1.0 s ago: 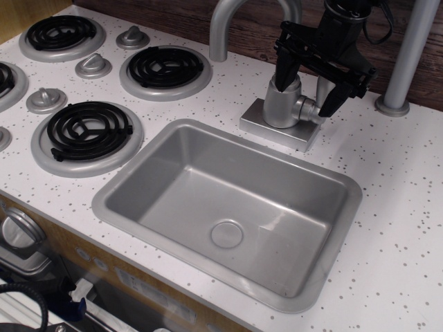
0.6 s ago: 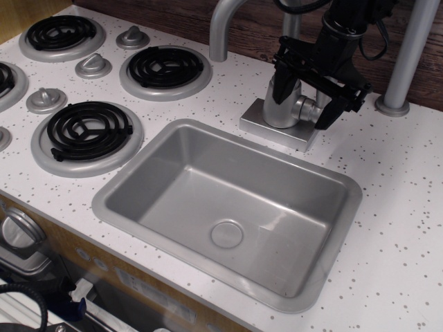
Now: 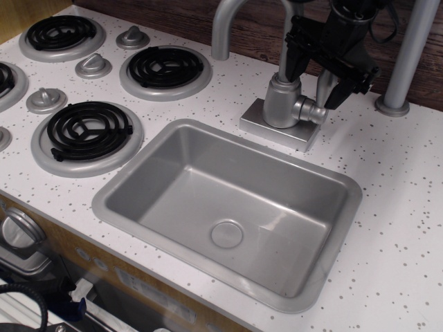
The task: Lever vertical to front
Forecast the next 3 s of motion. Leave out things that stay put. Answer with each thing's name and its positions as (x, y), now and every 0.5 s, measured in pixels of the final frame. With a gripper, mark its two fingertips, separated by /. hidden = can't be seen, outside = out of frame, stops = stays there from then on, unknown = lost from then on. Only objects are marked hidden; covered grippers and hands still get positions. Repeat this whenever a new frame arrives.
silver faucet lever: (323, 95) (323, 95) (323, 96) (316, 110) (310, 123) stops
black robot gripper: (291, 81)/(330, 109) (303, 77)/(339, 103) (313, 80)/(334, 95) (302, 106)/(324, 118) (291, 131)/(314, 142) (279, 128)/(314, 144) (267, 125)/(314, 146)

